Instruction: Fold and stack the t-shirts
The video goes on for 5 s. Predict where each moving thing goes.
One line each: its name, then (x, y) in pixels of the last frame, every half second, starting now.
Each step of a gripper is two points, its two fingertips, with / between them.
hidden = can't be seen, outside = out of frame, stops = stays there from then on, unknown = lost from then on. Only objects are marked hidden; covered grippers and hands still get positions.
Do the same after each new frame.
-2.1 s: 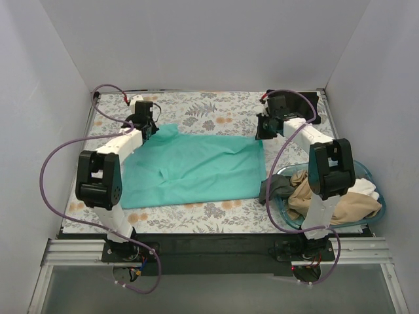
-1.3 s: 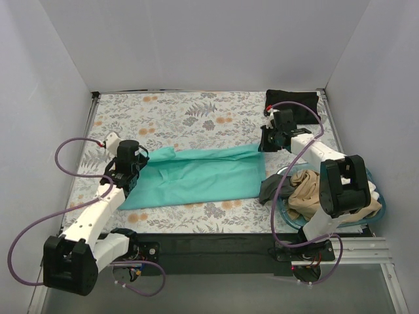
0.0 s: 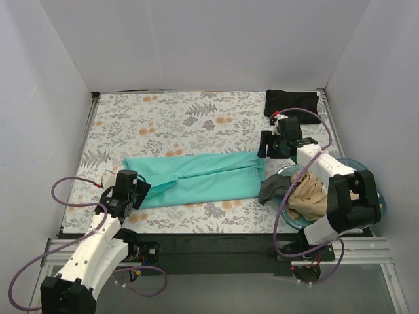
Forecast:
teal t-shirt: (193, 180) (193, 180) (193, 180) (198, 174) (200, 157) (204, 152) stops
robot's left gripper: (142, 196)/(148, 185) (140, 183)/(149, 165) (148, 187)/(160, 169) (154, 160)/(167, 144) (180, 119)/(193, 106) (192, 114)/(205, 102) (201, 98)/(218, 89) (177, 179)/(195, 167) (181, 206)/(189, 201) (186, 207)/(186, 206) (188, 199)/(189, 198)
robot's right gripper: (258, 154)/(273, 154) (245, 148)/(262, 148) (229, 157)/(244, 156) (223, 187)/(238, 183) (209, 216)/(222, 205) (204, 223)/(216, 207) (214, 193)/(233, 183) (221, 206)/(237, 196) (224, 217)/(234, 210) (229, 213)/(232, 211) (231, 207)/(231, 207)

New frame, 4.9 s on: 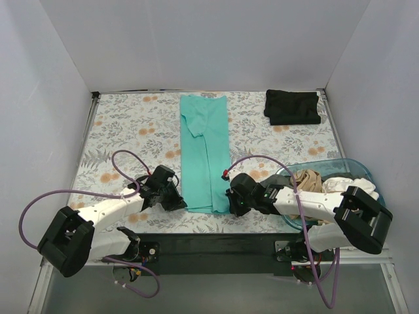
teal t-shirt: (206, 154) (204, 142) (203, 134) (201, 130) (201, 129) (201, 129) (202, 129) (202, 129) (203, 135) (204, 144) (208, 166)
robot's left gripper: (186, 206)/(186, 205) (192, 177)/(193, 177) (185, 149)/(186, 149) (185, 134)/(186, 133) (184, 137)/(185, 136) (177, 140)/(189, 129) (170, 159)/(184, 146) (170, 167)/(183, 156) (178, 162)/(179, 161) (177, 180)/(178, 179) (177, 199)/(178, 198)
robot's right gripper: (231, 210)/(231, 210) (224, 181)/(224, 181) (221, 150)/(221, 150) (220, 134)/(220, 134) (221, 134)/(221, 134) (212, 137)/(227, 129) (214, 150)/(229, 144) (217, 164)/(229, 162) (222, 164)/(223, 164) (227, 180)/(227, 180) (231, 207)/(231, 207)

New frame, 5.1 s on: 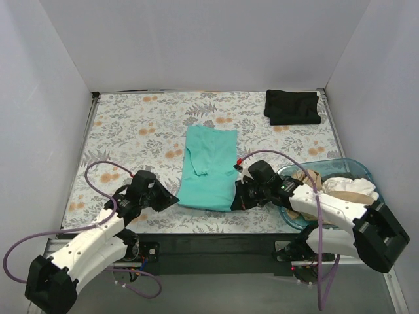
teal t-shirt: (209, 169) (208, 168) (207, 168) (206, 167) (206, 167) (207, 165) (209, 163) (209, 162) (210, 162) (211, 160) (213, 160)
robot's left gripper: (177, 200)/(178, 199) (171, 184)/(172, 183) (168, 170)/(169, 170) (173, 154)/(174, 153) (177, 144)/(177, 143) (180, 138)/(180, 137) (186, 136)/(187, 135) (182, 138)/(195, 127) (189, 161)/(203, 152) (188, 170)/(202, 160) (187, 160)/(203, 150)
robot's right gripper: (232, 208)/(232, 208) (227, 198)/(227, 198) (228, 188)/(228, 188) (232, 175)/(232, 175) (233, 165)/(233, 165) (233, 156)/(233, 156) (237, 153)/(237, 153) (236, 142)/(247, 148) (216, 149)/(228, 152) (217, 145)/(230, 148) (231, 136)/(248, 135)

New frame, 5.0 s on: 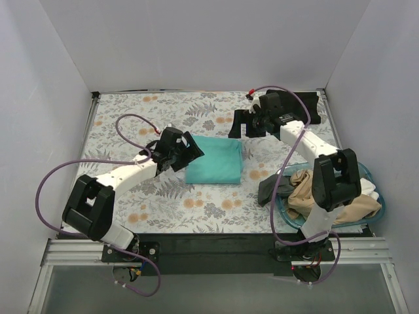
teal t-shirt: (213, 160) (210, 159) (208, 159) (208, 159) (207, 154) (221, 135) (255, 117) (273, 103) (280, 96) (286, 99) (290, 101)
robot's left gripper: (188, 164)/(203, 154) (188, 152)/(204, 143) (184, 152)/(199, 143) (171, 147)/(188, 135) (162, 163)/(180, 149) (157, 169)/(175, 154) (147, 177)/(164, 160) (141, 179)/(158, 161) stops
robot's right gripper: (229, 136)/(246, 135) (234, 155)/(252, 156) (228, 160)/(245, 161) (227, 161)/(240, 162) (227, 152)/(228, 152) (240, 126)/(240, 126) (274, 106)/(274, 106) (289, 89)/(290, 89) (298, 83)/(299, 83) (305, 93)/(306, 93) (308, 101)/(321, 101)

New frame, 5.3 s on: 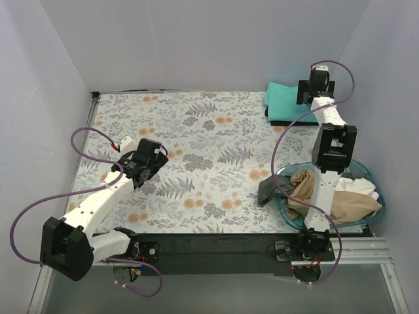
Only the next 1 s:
robot's right gripper: (305, 101)/(325, 101) (298, 107)/(321, 110) (287, 153)/(309, 156)

